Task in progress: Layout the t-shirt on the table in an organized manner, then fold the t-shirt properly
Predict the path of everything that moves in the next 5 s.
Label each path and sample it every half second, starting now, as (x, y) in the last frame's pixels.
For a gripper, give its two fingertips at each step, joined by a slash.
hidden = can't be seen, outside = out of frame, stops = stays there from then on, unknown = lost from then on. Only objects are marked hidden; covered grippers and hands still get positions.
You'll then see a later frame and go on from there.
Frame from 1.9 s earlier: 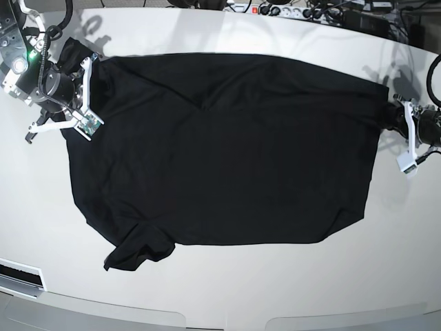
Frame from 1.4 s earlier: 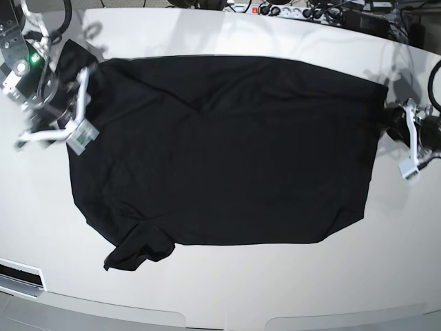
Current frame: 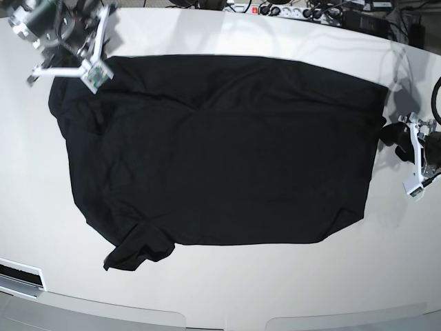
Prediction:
robot's left gripper: (404, 155)/(389, 141) (403, 155)/(388, 142) (397, 155)/(383, 140) (383, 116)/(372, 102) (364, 106)/(354, 95) (364, 94)/(364, 94) (365, 95)/(365, 95) (383, 97)/(383, 97) (381, 97)/(381, 97) (390, 103)/(390, 103) (385, 119)/(385, 118)
robot's right gripper: (100, 63)/(86, 74) (113, 29)/(92, 48) (99, 51)/(75, 71) (95, 59)/(76, 74) (93, 63)/(74, 78) (88, 58)/(83, 64) (61, 72)/(60, 73) (72, 59)/(70, 61) (38, 83)/(25, 95) (35, 87)/(26, 94) (99, 66)/(92, 76)

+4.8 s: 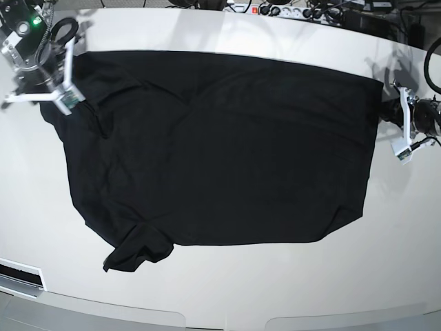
black t-shirt: (210, 148) (210, 148) (210, 148) (210, 148) (209, 143) (212, 123) (208, 105) stops
robot's left gripper: (387, 117)/(387, 117) (369, 122)/(364, 117) (352, 115)/(352, 115) (350, 102)/(350, 102) (343, 83)/(343, 83) (350, 49)/(350, 49) (356, 48)/(356, 48) (368, 72)/(368, 71) (419, 174)/(405, 169) (389, 159)/(376, 160) (366, 175)/(352, 176)
robot's right gripper: (58, 91)/(49, 99) (81, 91)/(81, 92) (89, 106)/(88, 107) (97, 82)/(97, 82) (100, 60)/(99, 60) (100, 37)/(99, 38) (87, 29)/(86, 30) (87, 64)/(85, 65) (85, 82)/(80, 86) stops

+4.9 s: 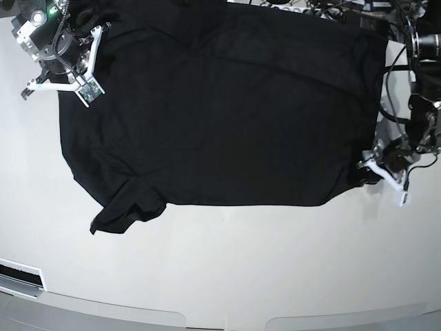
black t-shirt: (208, 104) (208, 104) (208, 104) (208, 104) (208, 104) (207, 111) (206, 117) (205, 116) (205, 106) (205, 96) (205, 87)
robot's left gripper: (370, 173)/(356, 174) (358, 179)/(357, 179) (347, 176)/(346, 176) (349, 177)/(348, 177) (348, 177)/(347, 177) (348, 179)/(347, 179) (349, 206)/(348, 206) (357, 214)/(356, 213) (346, 182)/(344, 181) (357, 185)/(356, 185) (363, 163)/(362, 163)
robot's right gripper: (88, 83)/(83, 87) (82, 97)/(77, 100) (80, 189)/(57, 193) (87, 207)/(77, 195) (122, 202)/(110, 194) (110, 225)/(105, 224) (114, 218)/(112, 218) (112, 197)/(111, 197) (101, 184)/(100, 185) (88, 153)/(87, 154) (84, 138)/(82, 139)

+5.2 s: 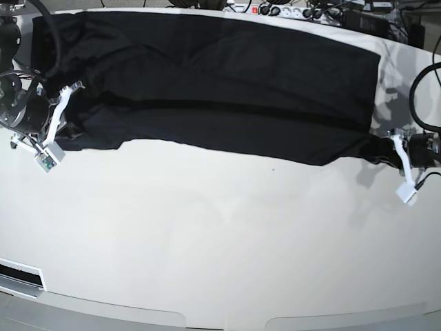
robot's left gripper: (371, 156)/(370, 156) (367, 130)/(366, 130) (373, 132)/(359, 125) (373, 135)/(359, 128) (373, 136)/(359, 129) (373, 137)/(359, 130) (373, 138)/(359, 131) (373, 138)/(359, 131) (372, 138)/(358, 131) (372, 139)/(358, 132) (367, 136)/(353, 128)
robot's right gripper: (86, 133)/(85, 134) (85, 126)/(83, 128) (76, 120)/(55, 134) (76, 129)/(55, 135) (86, 119)/(72, 125) (82, 130)/(80, 131) (75, 118)/(56, 126) (79, 114)/(63, 121) (74, 113)/(67, 116) (72, 115)/(71, 115) (77, 114)/(76, 114)

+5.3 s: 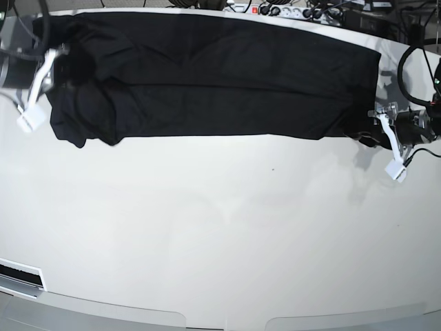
robot's left gripper: (367, 141)/(353, 134) (367, 141)/(353, 134) (367, 143)/(353, 136) (385, 158)/(371, 153) (387, 160)/(373, 156) (387, 160)/(373, 156) (387, 160)/(373, 156) (387, 160)/(373, 156) (373, 168)/(373, 168) (316, 147)/(316, 147) (325, 127)/(325, 127)
robot's right gripper: (89, 83)/(88, 84) (104, 41)/(104, 42) (107, 16)/(106, 17) (106, 30)/(92, 45) (82, 116)/(62, 125) (98, 137)/(81, 139) (83, 131)/(78, 131) (74, 140)/(72, 140) (60, 142)/(58, 142) (64, 142)/(62, 142) (40, 142)/(39, 142)

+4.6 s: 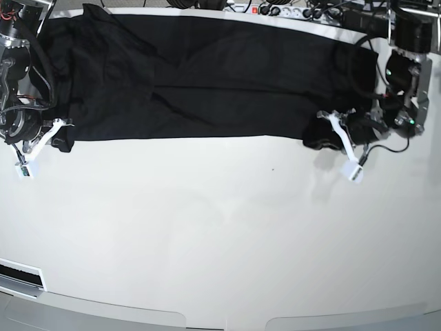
robot's left gripper: (316, 145)/(316, 144) (326, 126)/(326, 126) (333, 126)/(333, 126) (333, 126)/(333, 126) (333, 126)/(333, 126) (333, 127)/(333, 127) (333, 127)/(332, 127) (333, 127)/(332, 126) (339, 129)/(338, 129) (343, 131)/(343, 131) (346, 141)/(346, 141)
robot's right gripper: (64, 142)/(62, 143) (31, 139)/(30, 138) (38, 116)/(33, 115) (33, 155)/(15, 150) (48, 146)/(33, 139) (39, 147)/(24, 143) (49, 140)/(33, 133) (35, 140)/(34, 140) (16, 131)/(15, 130) (28, 153)/(24, 147) (23, 148)/(23, 148)

